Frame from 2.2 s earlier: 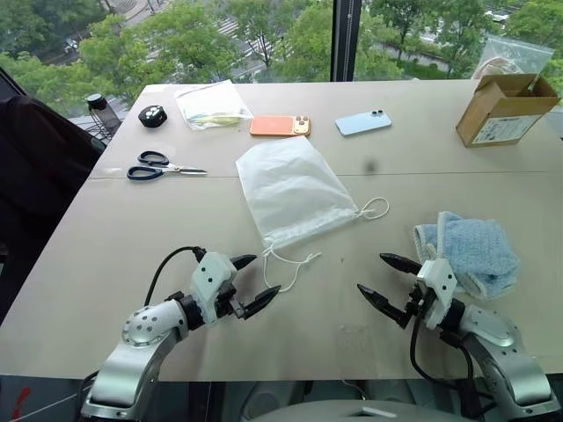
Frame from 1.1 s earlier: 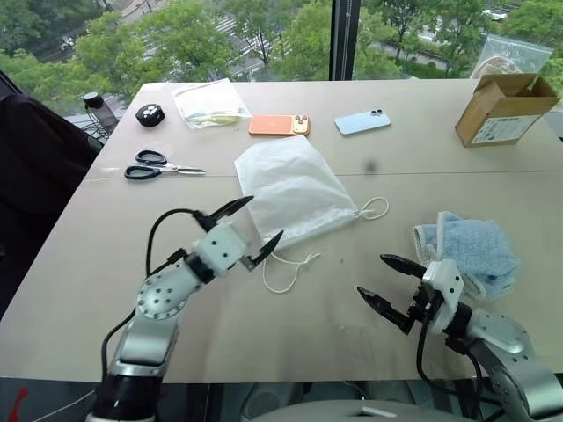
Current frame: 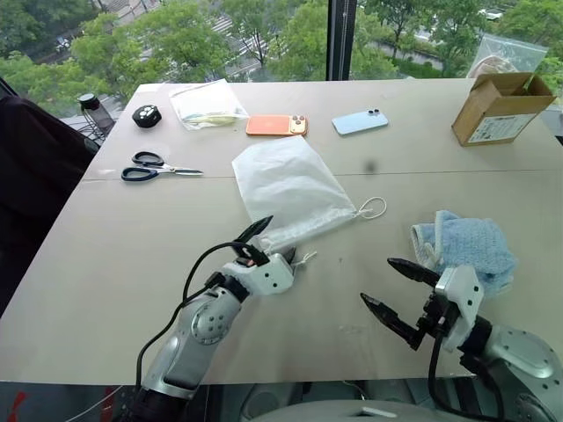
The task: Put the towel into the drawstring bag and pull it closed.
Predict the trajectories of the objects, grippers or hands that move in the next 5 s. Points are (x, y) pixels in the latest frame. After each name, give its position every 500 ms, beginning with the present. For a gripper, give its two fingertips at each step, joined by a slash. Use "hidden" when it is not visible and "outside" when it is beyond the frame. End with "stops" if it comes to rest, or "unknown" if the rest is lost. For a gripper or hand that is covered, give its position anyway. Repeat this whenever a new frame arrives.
white drawstring bag: (289, 192) (289, 190) (291, 180) (293, 165) (294, 154) (293, 157) (297, 157) (311, 159) (323, 167) (277, 135) (287, 143)
light blue towel: (467, 253) (467, 253) (467, 253) (465, 252) (464, 253) (463, 257) (456, 260) (379, 243) (345, 228) (342, 205) (338, 198)
left gripper: (273, 215)/(295, 248) (261, 204)/(283, 238) (266, 197)/(278, 215) (267, 175)/(271, 180) (258, 147)/(262, 151) (256, 145)/(260, 149) (260, 142)/(264, 146) (280, 152)/(284, 155) (299, 165)/(303, 170) (322, 180)/(325, 186) (321, 182)/(325, 187)
right gripper: (387, 259)/(360, 294) (388, 257)/(359, 290) (396, 235)/(364, 265) (433, 223)/(396, 244) (472, 234)/(444, 243) (460, 247)/(453, 251) (457, 252)/(452, 257) (386, 233)/(384, 238) (350, 216)/(349, 221) (337, 191)/(336, 195) (333, 185)/(332, 190)

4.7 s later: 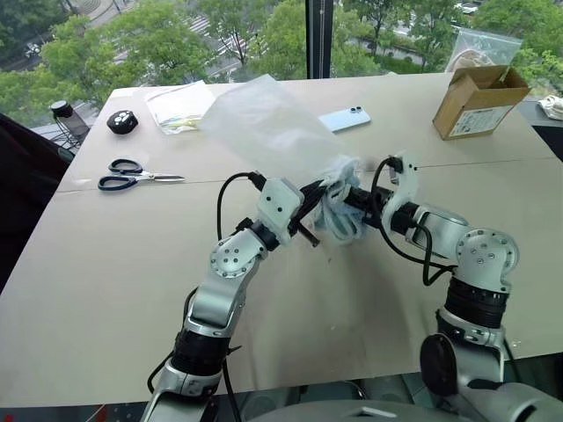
white drawstring bag: (275, 134) (294, 149) (299, 153) (290, 167) (281, 182) (274, 190) (276, 192) (277, 183) (278, 172) (296, 181) (310, 183)
light blue towel: (340, 200) (337, 197) (336, 188) (330, 183) (325, 179) (319, 183) (324, 185) (319, 182) (312, 183) (320, 191) (327, 191)
left gripper: (323, 180)/(326, 186) (320, 183)/(324, 188) (320, 181)/(323, 186) (322, 183)/(325, 187) (324, 185)/(327, 189) (323, 186)/(326, 189) (326, 187)/(329, 190) (332, 197)/(335, 201) (336, 205)/(338, 210) (337, 204)/(340, 209) (318, 178)/(322, 181)
right gripper: (335, 187)/(333, 192) (332, 184)/(330, 189) (332, 180)/(331, 185) (330, 181)/(328, 185) (327, 181)/(325, 185) (320, 187)/(318, 192) (328, 186)/(322, 198) (324, 187)/(321, 192) (321, 183)/(318, 187) (334, 188)/(332, 193) (349, 194)/(347, 197)

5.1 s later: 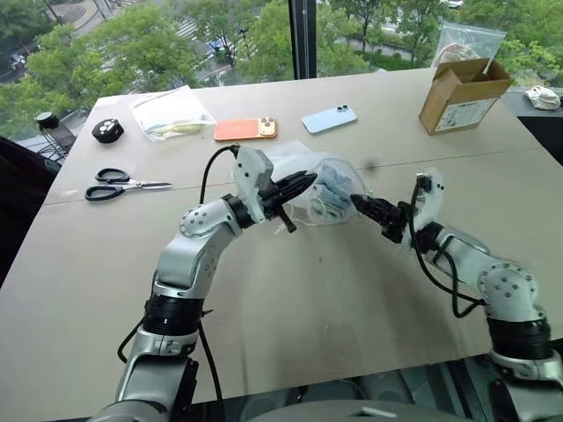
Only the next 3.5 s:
white drawstring bag: (312, 182) (312, 180) (310, 178) (335, 154) (341, 141) (341, 139) (340, 140) (330, 117)
light blue towel: (327, 191) (328, 189) (325, 188) (344, 161) (351, 158) (350, 158) (350, 158) (328, 121)
left gripper: (313, 171)/(318, 175) (312, 167)/(317, 171) (309, 169)/(314, 172) (306, 155)/(317, 165) (292, 174)/(311, 193) (312, 201)/(327, 222) (312, 204)/(317, 211) (192, 88)/(196, 89)
right gripper: (351, 194)/(350, 198) (372, 206)/(354, 218) (390, 184)/(385, 189) (428, 85)/(424, 88) (422, 76)/(417, 78) (412, 81)/(408, 84) (414, 82)/(410, 84) (463, 97)/(459, 99)

